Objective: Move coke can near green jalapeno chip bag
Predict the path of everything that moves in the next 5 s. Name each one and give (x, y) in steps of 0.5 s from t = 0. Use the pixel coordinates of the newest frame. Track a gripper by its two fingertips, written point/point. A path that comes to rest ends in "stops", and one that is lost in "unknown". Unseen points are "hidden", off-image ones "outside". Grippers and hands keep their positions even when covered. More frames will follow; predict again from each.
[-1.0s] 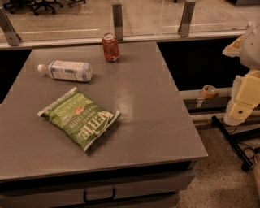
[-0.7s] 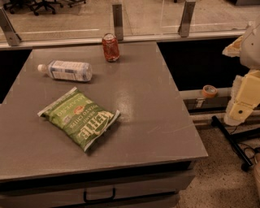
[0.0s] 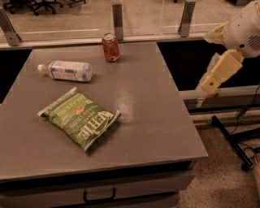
robot gripper: (199, 92)/(204, 37) (172, 76)/(185, 38) (162, 72)/(178, 40) (155, 73)/(172, 43) (139, 76)/(158, 50) (123, 72)/(144, 48) (110, 68)/(135, 44) (103, 63)/(130, 40) (97, 56)/(124, 37) (102, 56)/(118, 42) (108, 53)/(117, 42)

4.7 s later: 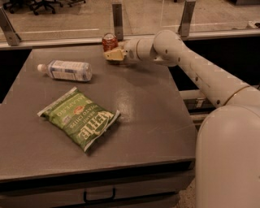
red coke can: (110, 48) (111, 47) (114, 51) (114, 63) (111, 74) (105, 84) (100, 95) (99, 96) stops
robot gripper: (105, 56)/(115, 44) (110, 52)/(118, 42) (114, 54)/(121, 43) (116, 64)/(120, 54) (113, 74)/(116, 64) (107, 84)/(110, 73) (102, 93)/(104, 82) (102, 101)/(107, 80) (103, 109)/(110, 79) (105, 107)/(113, 75) (119, 94)/(132, 64)

